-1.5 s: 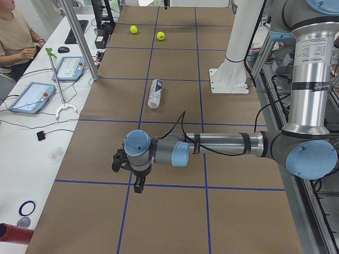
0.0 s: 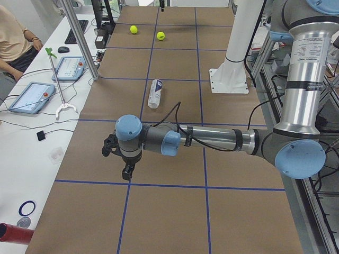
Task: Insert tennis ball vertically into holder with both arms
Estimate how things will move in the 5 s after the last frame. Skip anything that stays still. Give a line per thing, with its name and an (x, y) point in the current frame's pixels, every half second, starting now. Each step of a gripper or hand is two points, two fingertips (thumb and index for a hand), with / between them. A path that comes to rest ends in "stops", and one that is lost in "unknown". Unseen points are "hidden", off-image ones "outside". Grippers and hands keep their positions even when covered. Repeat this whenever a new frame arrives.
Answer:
robot's left gripper: (130, 176)/(137, 158) (119, 151)/(129, 136) (114, 109)/(128, 100) (124, 83)/(137, 79) (142, 75)/(155, 75) (149, 75)/(161, 77) (151, 77)/(163, 79) (152, 81)/(163, 83) (152, 84)/(164, 86) (153, 86)/(165, 87) (154, 86)/(164, 87)

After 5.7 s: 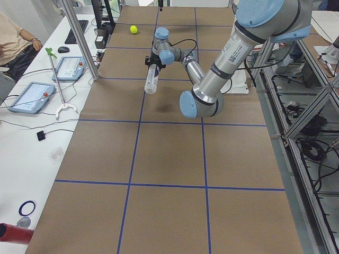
clear tennis ball can: (153, 79) (153, 67) (154, 60) (155, 62) (155, 63) (156, 65) (157, 66) stops
robot's left gripper: (150, 70)/(159, 72) (148, 52)/(158, 52) (146, 41)/(156, 39) (144, 41)/(154, 38) (147, 50)/(157, 47) (152, 54)/(161, 52) (154, 55)/(163, 53) (153, 55)/(163, 53) (152, 58)/(163, 55) stops
robot's right gripper: (162, 11)/(160, 6) (162, 11)/(160, 6) (162, 11)/(160, 6) (161, 10)/(160, 6) (161, 10)/(159, 6) (160, 10)/(159, 6) (160, 15)/(160, 10) (161, 17)/(160, 12) (161, 17)/(160, 13) (164, 22)/(163, 18) (164, 32)/(163, 27)

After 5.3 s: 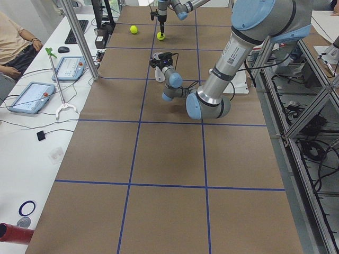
yellow tennis ball: (160, 36) (160, 36) (160, 36) (156, 36) (152, 34) (153, 38) (154, 43) (156, 53) (158, 70) (158, 76) (158, 76)
robot's right gripper: (163, 35)/(162, 30) (161, 39)/(160, 33) (162, 39)/(161, 35) (157, 40)/(157, 36) (152, 37)/(153, 34) (151, 38)/(154, 35) (152, 47)/(156, 43) (154, 51)/(157, 46) (155, 52)/(159, 45) (155, 51)/(159, 45) (149, 40)/(150, 34)

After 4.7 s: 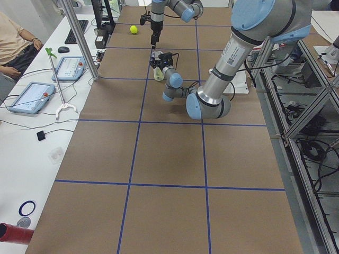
yellow tennis ball: (134, 30) (134, 30) (134, 30) (134, 30) (134, 30) (134, 30) (133, 29) (130, 27) (127, 25) (136, 31) (145, 37)
robot's right gripper: (154, 49)/(157, 42) (144, 34)/(145, 27) (132, 26)/(132, 20) (130, 28)/(130, 22) (133, 30)/(132, 23) (135, 33)/(134, 26) (136, 32)/(135, 27) (131, 30)/(130, 24) (128, 29)/(129, 25) (133, 32)/(136, 29) (145, 39)/(148, 35)

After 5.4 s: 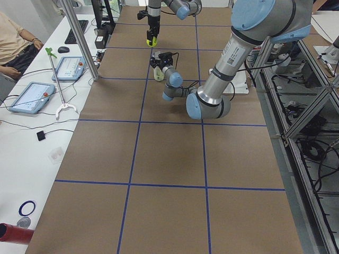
yellow tennis ball: (152, 41) (154, 44) (157, 47) (158, 58) (158, 69) stops
human hand on the left: (19, 71)/(21, 76) (19, 71)/(21, 76) (19, 71)/(21, 76) (19, 71)/(21, 76) (19, 71)/(21, 76) (19, 71)/(21, 75) (35, 55)/(35, 59) (36, 55)/(37, 58) (36, 56)/(37, 59) (38, 53)/(38, 57) (40, 50)/(40, 53)
robot's left gripper: (152, 58)/(164, 55) (152, 58)/(163, 56) (152, 58)/(163, 55) (152, 58)/(163, 55) (152, 58)/(163, 55) (150, 55)/(162, 53) (150, 50)/(162, 47) (142, 56)/(154, 54) (130, 72)/(143, 69) (116, 86)/(130, 80) (106, 102)/(120, 93)
robot's right gripper: (151, 46)/(155, 42) (156, 51)/(160, 47) (157, 52)/(161, 48) (156, 51)/(161, 46) (155, 50)/(160, 44) (146, 37)/(149, 31) (142, 23)/(143, 17) (143, 15)/(142, 9) (153, 10)/(151, 5) (161, 9)/(160, 4) (163, 9)/(161, 4)

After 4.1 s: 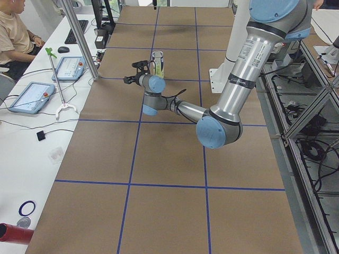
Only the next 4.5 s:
human hand on the left: (36, 56)/(37, 59) (38, 52)/(39, 55) (39, 50)/(40, 53) (39, 51)/(39, 55) (38, 53)/(38, 56) (38, 53)/(38, 57) outside outside outside (37, 51)/(38, 54)
robot's left gripper: (126, 78)/(139, 75) (112, 88)/(126, 81) (110, 111)/(123, 102) (131, 139)/(139, 125) (146, 166)/(151, 149) (149, 179)/(152, 161) (153, 183)/(157, 164) (155, 185)/(159, 166) (154, 183)/(158, 164) (154, 182)/(158, 164)
robot's right gripper: (156, 9)/(155, 5) (162, 9)/(161, 4) (163, 9)/(162, 4) stops

